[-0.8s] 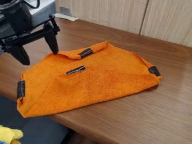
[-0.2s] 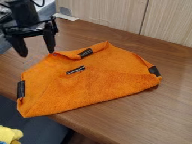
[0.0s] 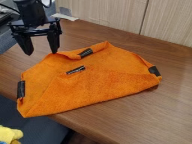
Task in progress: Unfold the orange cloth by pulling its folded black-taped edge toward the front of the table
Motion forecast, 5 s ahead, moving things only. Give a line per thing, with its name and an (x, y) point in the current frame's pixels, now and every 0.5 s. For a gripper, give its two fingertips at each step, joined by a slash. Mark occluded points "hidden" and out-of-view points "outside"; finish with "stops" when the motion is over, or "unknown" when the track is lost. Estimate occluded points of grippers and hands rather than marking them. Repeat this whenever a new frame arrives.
orange cloth with black tape: (85, 79) (85, 79) (85, 79) (87, 79) (88, 79) (88, 79) (88, 79) (88, 79) (91, 86) (93, 93) (93, 95)
black robot gripper: (29, 54)/(55, 53) (44, 63)/(63, 64) (60, 69)/(74, 72) (71, 72)/(79, 75) (76, 73)/(82, 75) (80, 74)/(85, 75) (84, 75)/(87, 76) (94, 86)/(95, 88) (99, 105)/(100, 107) (100, 119)/(103, 124) (97, 114)/(106, 127)

